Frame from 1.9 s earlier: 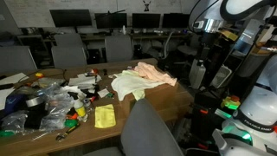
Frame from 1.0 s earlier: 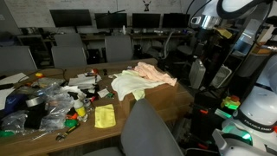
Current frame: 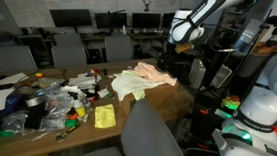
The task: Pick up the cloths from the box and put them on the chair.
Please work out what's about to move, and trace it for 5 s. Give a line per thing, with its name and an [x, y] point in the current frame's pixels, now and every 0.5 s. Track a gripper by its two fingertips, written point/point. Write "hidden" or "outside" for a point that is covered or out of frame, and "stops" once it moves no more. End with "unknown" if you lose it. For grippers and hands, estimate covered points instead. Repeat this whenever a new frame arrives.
peach cloth: [152, 73] [152, 73] [152, 73] [152, 73] [153, 74] [153, 74] [153, 73] [153, 72] [154, 71] [159, 68] [168, 64]
gripper: [170, 60]/[162, 63] [170, 68]/[162, 71] [172, 73]/[163, 75] [171, 76]/[163, 78] [170, 79]/[162, 81] [170, 80]/[162, 82] [168, 80]/[164, 81] [165, 79]/[165, 79] [167, 71]/[166, 71] [172, 64]/[171, 64] [176, 53]/[176, 53]

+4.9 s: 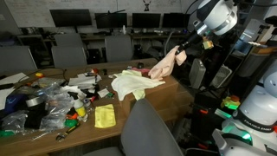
peach cloth: [167, 65] [174, 62] [177, 68] [181, 74] [185, 89] [186, 99] [179, 104] [175, 111] [171, 113] [167, 113] [165, 118]
gripper: [176, 55]/[175, 55] [180, 42]/[180, 42] [186, 52]/[186, 52] [192, 62]/[193, 62] [195, 67]/[196, 68] [197, 72]/[199, 72] [186, 82]/[188, 82] [176, 96]/[178, 97] [167, 100]/[168, 101] [158, 99]/[159, 100] [156, 107]/[157, 108]

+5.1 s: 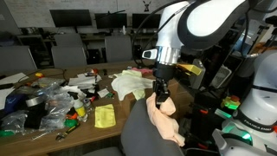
peach cloth: [165, 119] [160, 120] [156, 121] [153, 128] [151, 135] stops
gripper: [156, 107]/[157, 109] [149, 109]/[149, 110] [141, 107]/[141, 108] [141, 112]/[141, 116] [143, 106]/[145, 118] [146, 82]/[145, 94] [154, 67]/[149, 76] [154, 65]/[148, 70] [154, 71]/[148, 75] [154, 77]/[147, 80] [156, 79]/[150, 80]

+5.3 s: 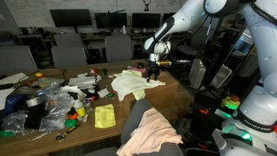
white cloth: [132, 85] [132, 85] [132, 85] [132, 85] [133, 84] [136, 80] [143, 75] [151, 72] [160, 72] [167, 73] [188, 87]
gripper: [156, 80]/[149, 82] [153, 84]/[147, 86] [154, 85]/[149, 88] [152, 87]/[150, 88] [151, 82]/[151, 82] [155, 69]/[155, 69] [160, 61]/[160, 61] [167, 59]/[167, 59] [171, 53]/[171, 53] [178, 52]/[178, 52] [193, 63]/[193, 63]

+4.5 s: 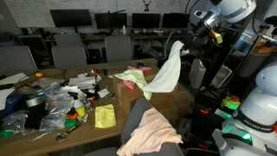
white cloth: [168, 73] [190, 87] [191, 93] [190, 97] [188, 102] [181, 104] [176, 106] [167, 111] [161, 115] [159, 118] [158, 121]
gripper: [178, 53]/[178, 53] [194, 63]/[194, 63] [200, 72]/[200, 72] [200, 76]/[200, 76] [194, 80]/[194, 80] [186, 84]/[186, 84] [179, 89]/[179, 89] [166, 101]/[166, 101] [151, 104]/[151, 104] [148, 111]/[148, 111] [150, 105]/[153, 112]

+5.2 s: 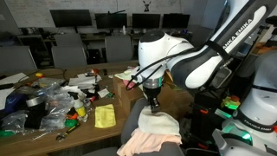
gripper: [149, 101]/[153, 111] [147, 92]/[151, 106] [145, 71]/[143, 83] [145, 60]/[139, 69] [141, 60]/[133, 66] [137, 61]/[129, 66] [135, 65]/[128, 70] [136, 68]/[129, 72] [135, 71]/[129, 74] [135, 76]/[128, 79] [136, 78]/[129, 81]

